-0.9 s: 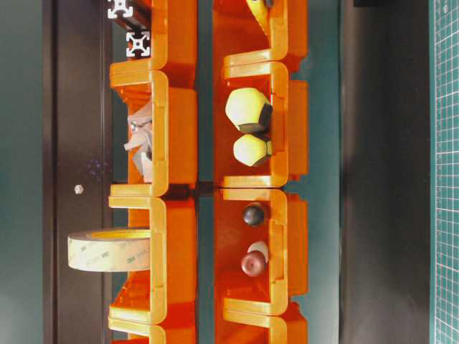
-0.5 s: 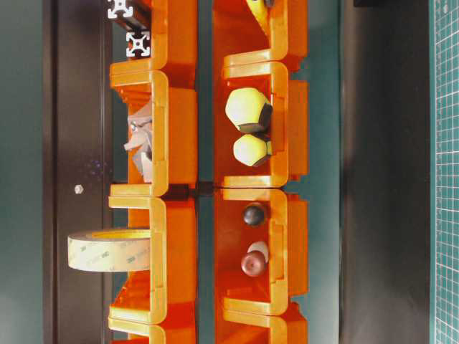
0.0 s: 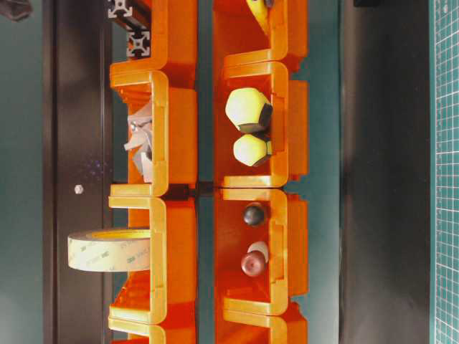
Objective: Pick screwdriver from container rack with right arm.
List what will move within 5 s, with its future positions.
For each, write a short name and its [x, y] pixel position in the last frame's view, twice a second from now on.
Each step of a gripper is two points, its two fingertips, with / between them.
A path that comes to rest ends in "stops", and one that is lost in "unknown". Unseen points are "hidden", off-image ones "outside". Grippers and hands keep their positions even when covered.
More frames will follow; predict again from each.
large yellow-black screwdriver: [249, 110] [249, 110] [249, 110] [249, 110] [249, 110] [249, 110] [249, 110] [245, 107] [236, 102] [227, 77] [243, 31]
small yellow-black screwdriver: [252, 150] [252, 150] [252, 150] [252, 150] [252, 150] [252, 150] [252, 150] [252, 151] [253, 152] [253, 157] [252, 159]
black two-finger gripper: [16, 19]/[31, 10] [95, 49]/[103, 37] [147, 46]/[152, 31] [178, 89]/[267, 76] [195, 116]/[283, 109] [218, 129]/[302, 125] [224, 121]/[296, 115] [228, 116]/[281, 113] [225, 109]/[262, 110] [209, 82]/[250, 83] [214, 12]/[247, 5]

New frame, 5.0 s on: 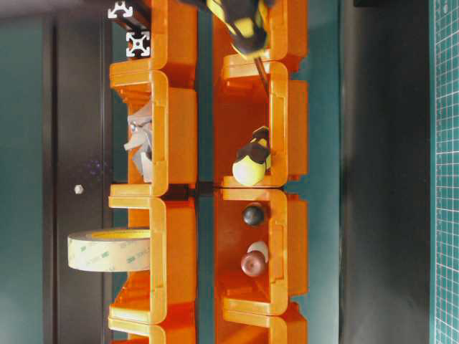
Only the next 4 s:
large yellow-black screwdriver: [243, 30] [223, 50] [227, 74] [326, 110] [425, 147] [455, 125] hidden hidden hidden
black two-finger gripper: [214, 11]/[247, 4] outside outside outside [423, 152]/[458, 133] [453, 145]/[458, 124] [458, 143]/[458, 110] [362, 125]/[406, 113] [270, 107]/[354, 119]

